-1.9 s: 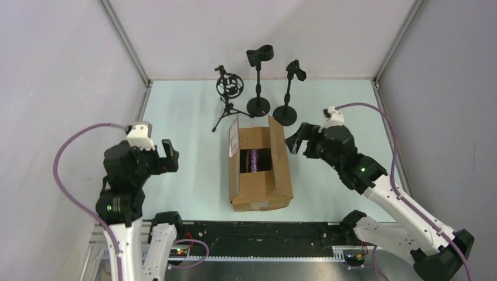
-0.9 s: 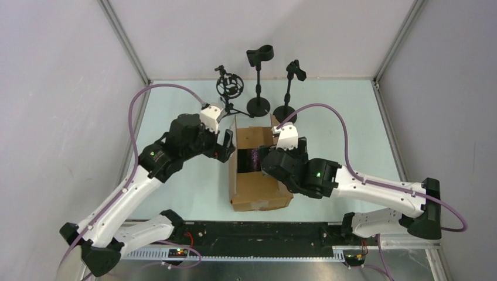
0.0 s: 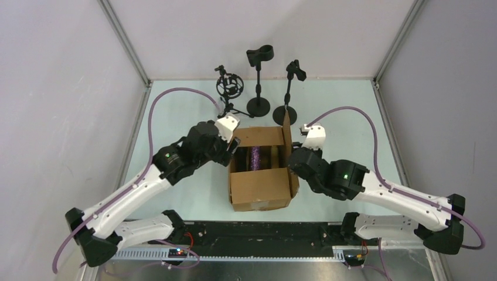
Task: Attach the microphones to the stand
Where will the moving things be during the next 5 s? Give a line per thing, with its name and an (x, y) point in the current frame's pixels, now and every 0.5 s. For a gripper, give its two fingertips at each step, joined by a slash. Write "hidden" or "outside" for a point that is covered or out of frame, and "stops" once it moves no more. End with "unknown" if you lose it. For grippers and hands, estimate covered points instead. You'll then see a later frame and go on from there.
robot's left gripper: (219, 141)/(234, 151) (207, 150)/(216, 156) (201, 152)/(212, 161) (211, 156)/(221, 168) (217, 140)/(231, 161) (228, 139)/(239, 160) (230, 136)/(241, 157) (230, 136)/(241, 157) (231, 136)/(242, 157) (239, 129)/(248, 151) (244, 135)/(247, 148)
robot's right gripper: (293, 157)/(304, 156) (304, 159)/(313, 160) (299, 165)/(321, 165) (296, 167)/(318, 167) (291, 157)/(312, 158) (272, 162)/(291, 159) (268, 165)/(284, 161) (268, 176)/(277, 169) (268, 198)/(273, 192) (271, 213)/(279, 204) (270, 209)/(280, 201)

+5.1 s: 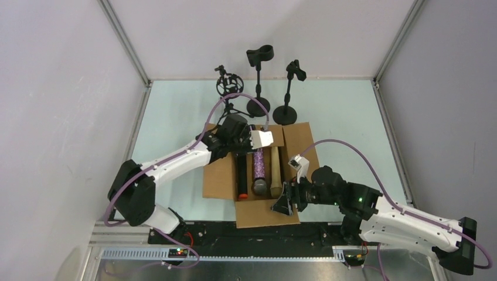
brown cardboard box: (262, 172) (262, 171) (255, 177) (251, 181) (250, 181) (250, 182) (250, 182) (246, 181) (239, 179) (232, 177) (230, 178)
cream microphone: (276, 171) (276, 168) (272, 171) (267, 175) (257, 179) (258, 178) (256, 181) (256, 175) (271, 167) (313, 161) (309, 172)
purple glitter microphone: (259, 168) (262, 166) (252, 172) (245, 177) (242, 178) (241, 179) (241, 179) (237, 181) (230, 182) (224, 182) (222, 182)
black microphone with orange end: (242, 168) (242, 167) (236, 178) (234, 182) (232, 184) (232, 185) (232, 185) (228, 187) (223, 189) (217, 190) (215, 190)
robot's left gripper: (245, 136)/(247, 147) (245, 126)/(245, 126) (230, 137)/(230, 137) (227, 140)/(227, 140) (222, 143)/(222, 143) (221, 144)/(221, 144) (221, 144)/(221, 144) (216, 146)/(216, 146) (204, 152)/(204, 152) (194, 153)/(194, 153) (198, 148)/(198, 148)
robot's right gripper: (271, 208)/(281, 201) (272, 205)/(283, 198) (274, 190)/(284, 185) (247, 178)/(261, 169) (242, 180)/(254, 174) (247, 176)/(259, 170) (252, 175)/(262, 170) (250, 178)/(257, 174) (260, 152)/(268, 149) (311, 154)/(320, 154) (297, 182)/(305, 182)

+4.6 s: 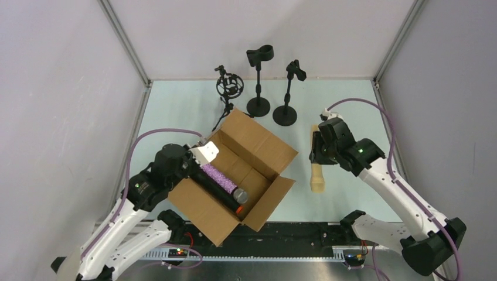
cream microphone: (317, 160) (308, 173) (300, 186) (302, 184) (307, 184) stops
purple glitter microphone: (223, 182) (222, 182) (221, 181) (221, 181) (224, 182) (224, 182) (224, 182) (228, 179) (236, 174) (292, 146) (322, 162)
robot's left gripper: (192, 153)/(192, 153) (199, 147)/(199, 147) (198, 149)/(198, 149) (197, 150)/(197, 150) (199, 150)/(199, 150) (200, 149)/(200, 149) (201, 149)/(201, 149) stops
robot's right gripper: (311, 157)/(320, 157) (296, 183)/(304, 183) (294, 183)/(302, 183) (293, 173)/(307, 174) (277, 133)/(292, 129) (236, 179)/(246, 170) (222, 189)/(232, 179) (225, 189)/(234, 181) (232, 183)/(240, 176) (298, 137)/(309, 136) (318, 168)/(329, 169)

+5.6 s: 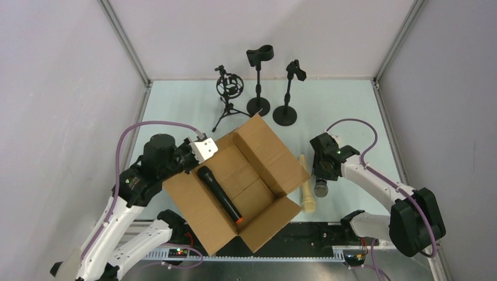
brown cardboard box: (235, 185) (235, 186) (236, 186) (236, 186) (236, 186) (235, 187) (233, 188) (231, 185) (217, 173) (189, 157) (183, 151)
black microphone with orange end: (220, 195) (220, 195) (221, 196) (221, 196) (221, 196) (220, 197) (220, 197) (226, 190) (234, 175) (243, 156) (261, 169)
robot's left gripper: (204, 150)/(204, 150) (205, 151)/(205, 151) (206, 151)/(206, 151) (206, 151)/(206, 151) (205, 151)/(205, 151) (204, 151)/(204, 151) (204, 152)/(204, 152) (202, 151)/(202, 151) (184, 147)/(184, 147) (156, 137)/(156, 137) (151, 126)/(152, 126)
robot's right gripper: (317, 176)/(327, 178) (319, 182)/(328, 183) (316, 178)/(332, 180) (296, 123)/(316, 124) (227, 184)/(242, 172) (214, 199)/(226, 187) (217, 206)/(228, 194) (222, 197)/(229, 191) (227, 176)/(235, 171) (237, 164)/(245, 160) (263, 168)/(271, 165)

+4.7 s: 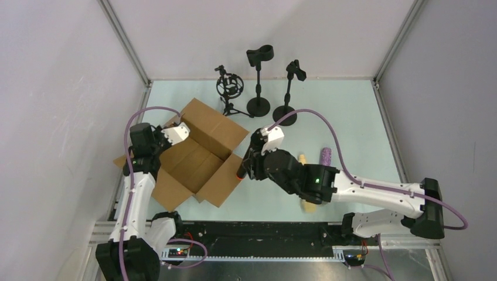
brown cardboard box: (186, 155) (181, 149) (179, 146) (181, 146) (182, 146) (179, 145) (172, 136) (169, 118) (169, 109) stops
black microphone with orange end: (251, 154) (265, 176) (273, 183) (277, 179) (287, 177) stops
robot's left gripper: (155, 136)/(155, 136) (149, 120)/(152, 123) (144, 106)/(160, 122) (134, 100)/(158, 115) (120, 111)/(148, 121) (101, 121)/(133, 124) (94, 127)/(127, 129) (95, 130)/(128, 132) (108, 137)/(139, 141) (139, 143)/(163, 155) (144, 122)/(165, 136)
robot's right gripper: (245, 161)/(253, 158) (266, 180)/(275, 177) (272, 189)/(280, 187) (270, 184)/(283, 181) (253, 179)/(268, 172) (216, 196)/(222, 187) (172, 185)/(180, 172) (157, 159)/(171, 148) (165, 163)/(175, 150) (202, 200)/(207, 181) (230, 190)/(237, 169)

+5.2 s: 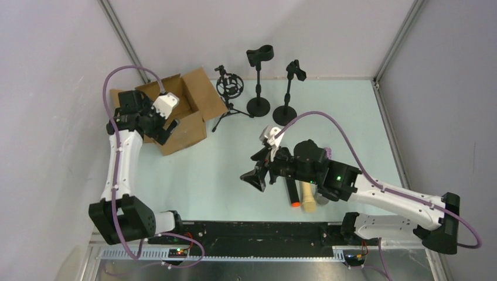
brown cardboard box: (169, 109) (163, 101) stops
robot's left gripper: (150, 121)/(169, 135) (149, 127)/(150, 128) (127, 127)/(138, 135) (106, 123)/(122, 130) (130, 133)/(156, 144) (193, 108)/(208, 131) (180, 107)/(198, 128) (178, 111)/(196, 131) (174, 112)/(194, 132) stops
robot's right gripper: (241, 177)/(250, 158) (260, 155)/(275, 143) (262, 154)/(278, 144) (271, 156)/(290, 150) (276, 162)/(295, 158) (265, 141)/(283, 140) (236, 91)/(248, 96) (233, 86)/(241, 92) (227, 78)/(234, 85) (226, 79)/(230, 84) (227, 85)/(229, 90)

